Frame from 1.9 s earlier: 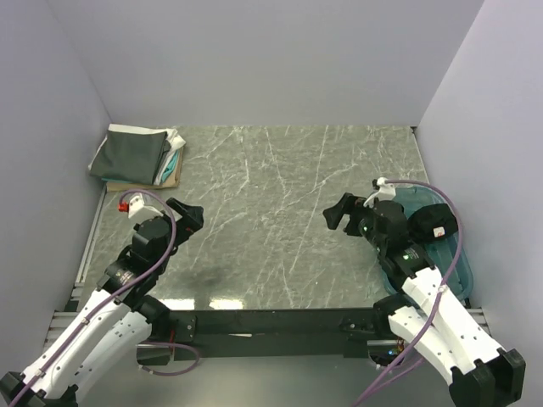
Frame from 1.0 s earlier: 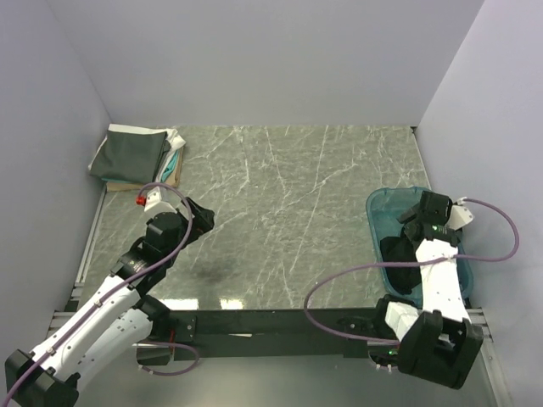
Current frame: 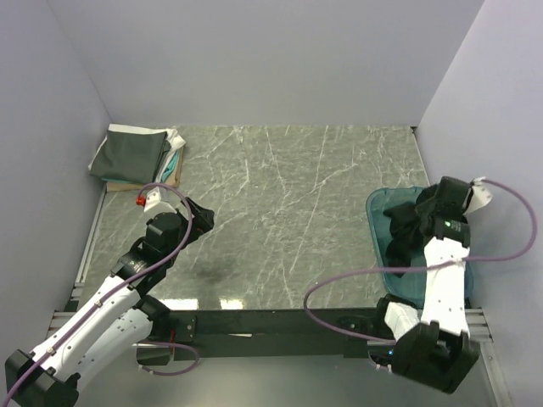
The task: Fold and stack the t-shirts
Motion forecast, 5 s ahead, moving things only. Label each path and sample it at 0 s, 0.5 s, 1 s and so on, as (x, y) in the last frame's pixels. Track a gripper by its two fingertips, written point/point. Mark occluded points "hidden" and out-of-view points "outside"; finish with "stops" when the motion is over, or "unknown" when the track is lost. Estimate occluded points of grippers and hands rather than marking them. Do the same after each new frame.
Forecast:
black t-shirt: (414, 226) (358, 162) (267, 222) (264, 227) (264, 228) (268, 227) (251, 203) (245, 212) (254, 222) (258, 223) (260, 222)
robot's left gripper: (188, 225)/(211, 212) (186, 228)/(210, 214) (183, 229)/(206, 215) (204, 240)/(227, 229) (229, 256)/(248, 250) (239, 231)/(239, 231) (186, 175)/(186, 175) (173, 166)/(173, 166) (218, 170)/(218, 170) (223, 178)/(249, 170) (244, 250)/(266, 248)
robot's right gripper: (427, 210)/(428, 211) (358, 143)/(360, 144) (267, 200)/(286, 194) (286, 226)/(309, 221) (279, 238)/(294, 236) (296, 226)/(296, 226) (327, 180)/(327, 180) (337, 188)/(337, 188) (331, 192)/(331, 192) (333, 191)/(333, 191) (337, 199)/(337, 199)

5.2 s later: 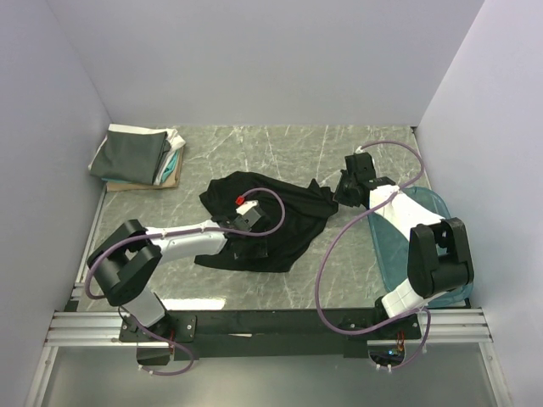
black t-shirt: (260, 221) (261, 223) (262, 223) (267, 223) (272, 188) (274, 188) (279, 213) (291, 209) stops
robot's left gripper: (250, 255)/(264, 254) (256, 257)/(259, 257) (254, 246)/(256, 246) (248, 226)/(248, 226) (189, 138)/(189, 138) (165, 125)/(165, 125) (192, 127)/(192, 126) (191, 158)/(216, 147) (199, 224)/(225, 211) (189, 271)/(206, 257) (196, 265)/(201, 260)
robot's right gripper: (337, 200)/(337, 200) (337, 200)/(337, 200) (337, 200)/(337, 200) (340, 196)/(340, 196) (357, 147)/(357, 147) (387, 166)/(387, 166) (321, 134)/(321, 134) (304, 158)/(326, 162) (306, 214)/(330, 216) (318, 223)/(342, 227) (321, 225)/(345, 230)

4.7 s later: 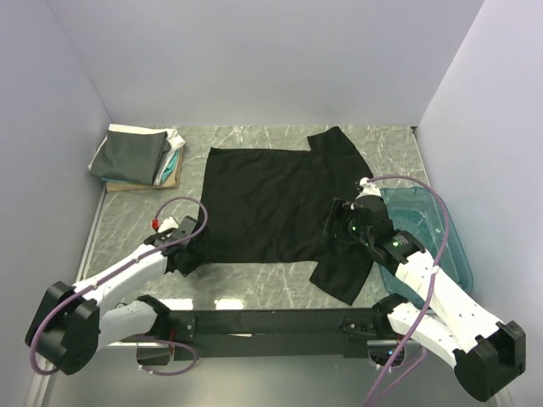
black t-shirt: (293, 209) (293, 209) (283, 209) (281, 209) (280, 209) (278, 211) (275, 215) (275, 216) (275, 211) (275, 206) (276, 200)
robot's left gripper: (193, 268)/(202, 261) (199, 260)/(199, 260) (183, 256)/(183, 256) (178, 257)/(178, 257) (176, 257)/(176, 257) (176, 259)/(176, 259) (173, 263)/(173, 263) (174, 261)/(174, 261) (180, 230)/(180, 230) (181, 207)/(181, 207) (182, 200)/(182, 200)
robot's right gripper: (319, 224)/(343, 228) (321, 225)/(346, 230) (321, 231)/(346, 234) (303, 283)/(327, 277) (307, 310)/(324, 303) (320, 307)/(320, 307) (323, 311)/(323, 311) (324, 301)/(324, 301) (329, 256)/(329, 256) (335, 224)/(335, 224) (333, 198)/(333, 198)

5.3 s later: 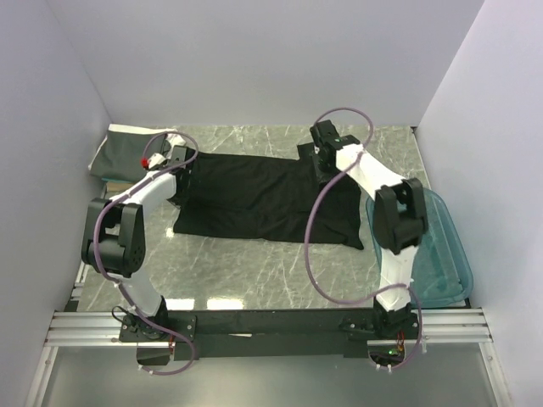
black t-shirt: (276, 197) (276, 197) (276, 197) (276, 197) (276, 197) (275, 197) (272, 197) (270, 198) (272, 203) (273, 219) (272, 239)
robot's left gripper: (181, 203)/(192, 191) (192, 203)/(212, 185) (193, 225)/(214, 208) (192, 228)/(214, 211) (189, 229)/(211, 212) (185, 230)/(206, 213) (179, 230)/(200, 212) (184, 221)/(206, 202) (190, 226)/(211, 209) (192, 254)/(213, 236) (187, 283)/(208, 262)
robot's right gripper: (325, 183)/(329, 182) (311, 202)/(334, 203) (294, 208)/(315, 212) (276, 170)/(295, 175) (304, 212)/(327, 217) (324, 229)/(347, 237) (334, 233)/(358, 241) (316, 218)/(340, 222) (304, 227)/(328, 230) (312, 252)/(336, 255) (314, 265)/(338, 270)

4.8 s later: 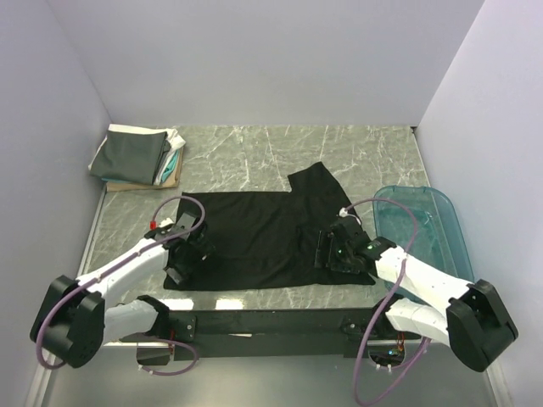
black t-shirt: (272, 237) (272, 242) (271, 242) (271, 242) (271, 242) (271, 242) (271, 242) (271, 242) (271, 242) (271, 245) (270, 254)
robot's left gripper: (187, 277)/(209, 257) (184, 279)/(206, 258) (172, 215)/(193, 193) (175, 211)/(189, 199) (182, 208)/(183, 207) (182, 210)/(182, 210) (184, 208)/(184, 208) (185, 209)/(185, 209) (184, 207)/(184, 207) (182, 215)/(182, 215) (178, 224)/(178, 224)
robot's right gripper: (313, 264)/(338, 268) (319, 257)/(345, 262) (320, 221)/(347, 226) (322, 223)/(350, 227) (324, 223)/(351, 228) (313, 185)/(340, 190) (297, 159)/(321, 161) (303, 168)/(318, 168) (314, 173)/(314, 173) (324, 186)/(324, 186) (338, 205)/(338, 205)

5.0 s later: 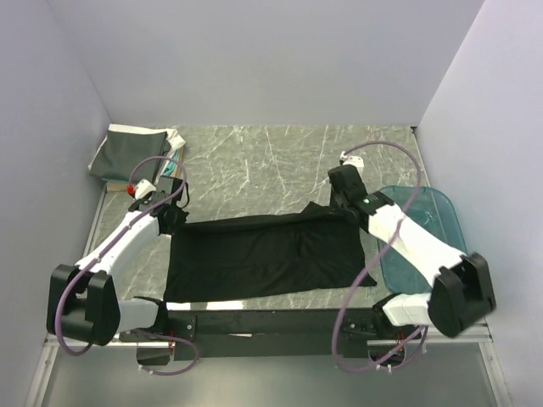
black t-shirt: (270, 254) (268, 258) (268, 258) (268, 258) (268, 258) (268, 258) (267, 258) (267, 258) (267, 258) (266, 245) (266, 229)
robot's left gripper: (178, 224)/(178, 224) (176, 233)/(176, 233) (168, 257)/(183, 240) (172, 240)/(192, 217) (181, 249)/(202, 229) (180, 250)/(201, 231) (179, 250)/(200, 231) (176, 250)/(198, 231) (176, 250)/(198, 231) (177, 250)/(198, 231) (198, 254)/(220, 236)
robot's right gripper: (337, 204)/(337, 204) (339, 226)/(339, 226) (326, 257)/(345, 260) (310, 241)/(334, 243) (313, 242)/(319, 242) (310, 250)/(310, 250) (299, 260)/(299, 260) (281, 266)/(300, 268) (310, 243)/(333, 251) (312, 216)/(333, 226) (297, 178)/(318, 185)

